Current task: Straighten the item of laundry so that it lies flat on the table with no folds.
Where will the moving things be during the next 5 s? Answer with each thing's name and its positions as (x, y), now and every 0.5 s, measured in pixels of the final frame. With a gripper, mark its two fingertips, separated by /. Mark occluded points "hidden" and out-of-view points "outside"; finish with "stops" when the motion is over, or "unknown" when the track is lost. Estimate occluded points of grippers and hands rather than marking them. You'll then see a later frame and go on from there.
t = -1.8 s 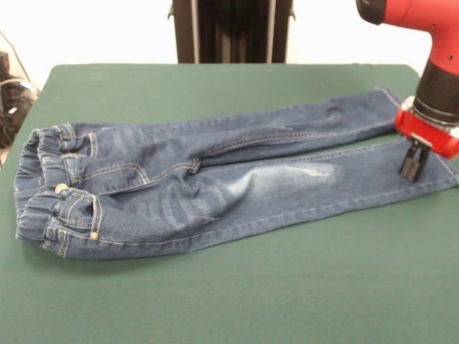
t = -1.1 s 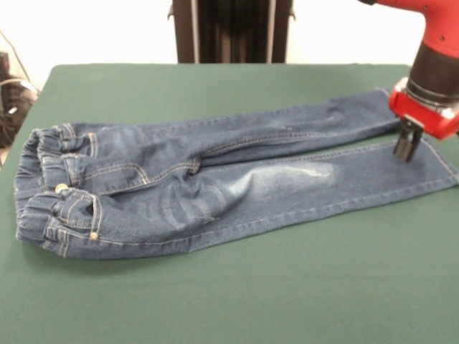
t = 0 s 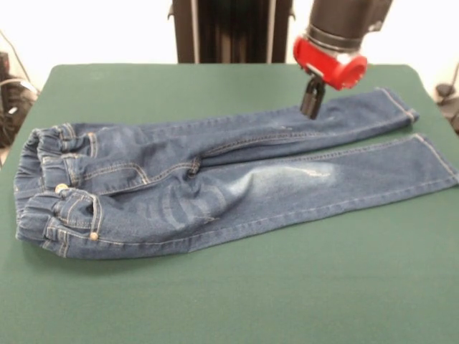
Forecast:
gripper: (303, 118)/(303, 118) (302, 106)/(302, 106) (314, 106)/(314, 106) (309, 108)/(309, 108) (300, 111)/(300, 111) (300, 116)/(300, 116) (282, 125)/(282, 125) (282, 125)/(282, 125) (291, 114)/(291, 114) (293, 82)/(293, 82) (284, 77)/(284, 77)

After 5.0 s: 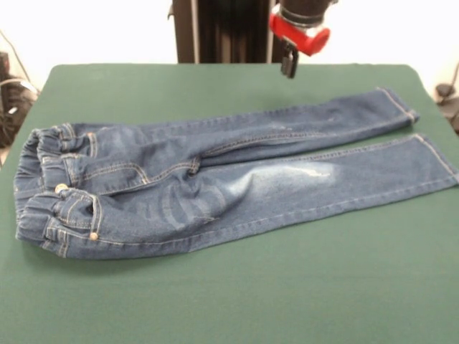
gripper: (284, 78)/(284, 78) (289, 85)/(289, 85) (288, 92)/(288, 92) (288, 103)/(288, 103) (289, 108)/(289, 108) (296, 111)/(296, 111) (301, 131)/(301, 131) (297, 151)/(297, 151) (288, 167)/(288, 167) (312, 175)/(312, 175) (343, 178)/(343, 178)

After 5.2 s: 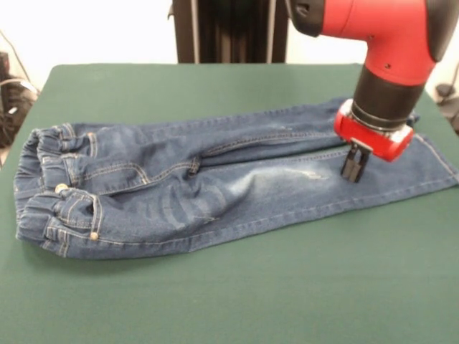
gripper: (345, 182)/(345, 182) (344, 184)/(344, 184) (363, 182)/(363, 182) (375, 184)/(375, 184) (376, 184)/(376, 184) (376, 180)/(376, 180) (332, 149)/(332, 149) (272, 135)/(272, 135) (255, 146)/(255, 146) (251, 157)/(251, 157) (238, 161)/(238, 161)

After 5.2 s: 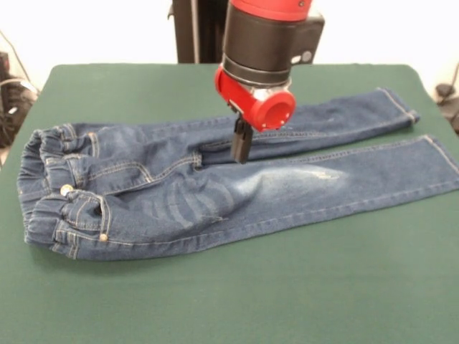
gripper: (233, 160)/(233, 160) (217, 157)/(217, 157) (195, 157)/(195, 157) (185, 162)/(185, 162) (171, 165)/(171, 165) (151, 169)/(151, 169) (156, 182)/(156, 182) (156, 199)/(156, 199) (137, 208)/(137, 208) (128, 195)/(128, 195) (120, 180)/(120, 180)

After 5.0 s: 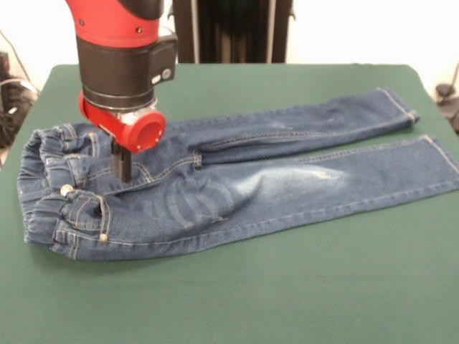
gripper: (120, 180)/(120, 180) (114, 176)/(114, 176) (103, 174)/(103, 174) (92, 175)/(92, 175) (107, 185)/(107, 185) (104, 185)/(104, 185) (67, 190)/(67, 190) (66, 194)/(66, 194) (71, 180)/(71, 180) (64, 158)/(64, 158) (57, 145)/(57, 145)

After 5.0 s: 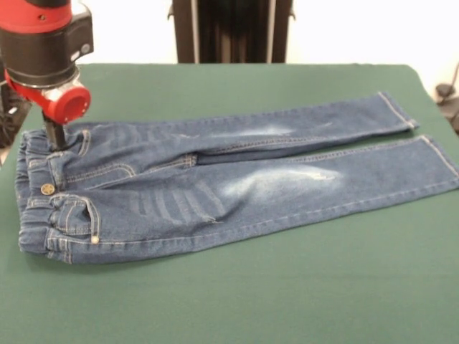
gripper: (57, 145)/(57, 145) (87, 132)/(87, 132) (117, 129)/(117, 129) (125, 131)/(125, 131) (151, 139)/(151, 139) (180, 139)/(180, 139) (183, 134)/(183, 134) (179, 132)/(179, 132) (209, 117)/(209, 117) (258, 105)/(258, 105) (252, 111)/(252, 111)

